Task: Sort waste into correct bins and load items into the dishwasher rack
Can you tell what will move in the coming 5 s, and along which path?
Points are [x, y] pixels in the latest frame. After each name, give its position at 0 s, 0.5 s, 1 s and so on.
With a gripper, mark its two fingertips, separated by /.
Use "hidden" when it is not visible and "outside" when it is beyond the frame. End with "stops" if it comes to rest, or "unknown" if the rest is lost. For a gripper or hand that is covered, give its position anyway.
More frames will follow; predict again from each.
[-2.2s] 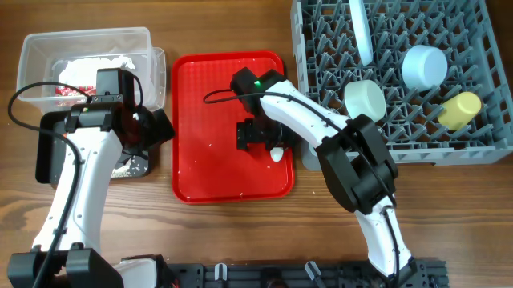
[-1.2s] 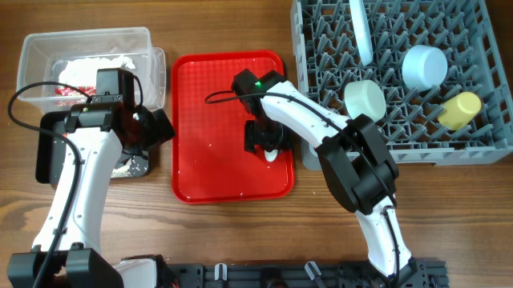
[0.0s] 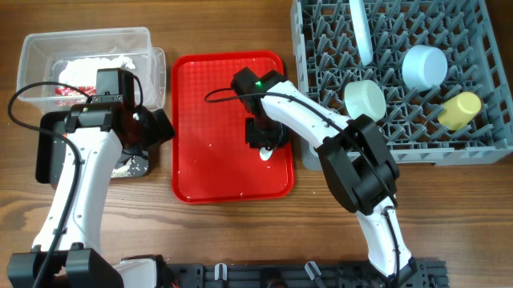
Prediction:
white plastic spoon: [266, 127] [267, 129] [272, 127] [294, 116] [317, 105] [322, 111] [316, 111] [311, 114] stops
robot's left gripper: [131, 153]/[168, 133] [131, 153]/[168, 133] [131, 153]/[168, 133] [131, 153]/[168, 133] [131, 153]/[168, 133] [131, 153]/[168, 133] [131, 153]/[168, 133] [135, 145]/[172, 128] [145, 151]/[185, 142] [131, 147]/[172, 134] [121, 156]/[165, 146]
robot's right gripper: [260, 142]/[272, 141] [260, 142]/[272, 141] [261, 142]/[274, 139] [289, 113]/[303, 110] [320, 111]/[334, 107] [317, 127]/[334, 122] [314, 127]/[335, 119] [306, 108]/[334, 102] [366, 86]/[409, 93] [384, 108]/[427, 116] [396, 129]/[445, 136]

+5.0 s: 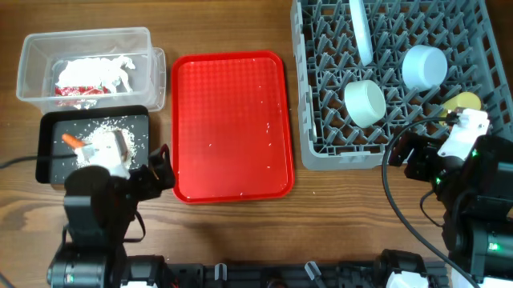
robot's left gripper: [121, 156]/[165, 146] [122, 165]/[166, 155] [122, 167]/[166, 158] [123, 168]/[166, 158] [123, 168]/[166, 158] [123, 168]/[166, 158] [123, 168]/[166, 158] [123, 168]/[166, 158] [123, 168]/[166, 158] [119, 170]/[160, 160] [122, 155]/[163, 149]
robot's right gripper: [396, 129]/[445, 136] [393, 127]/[440, 135] [394, 129]/[442, 136] [406, 158]/[464, 158] [375, 143]/[424, 136] [357, 145]/[402, 136] stops

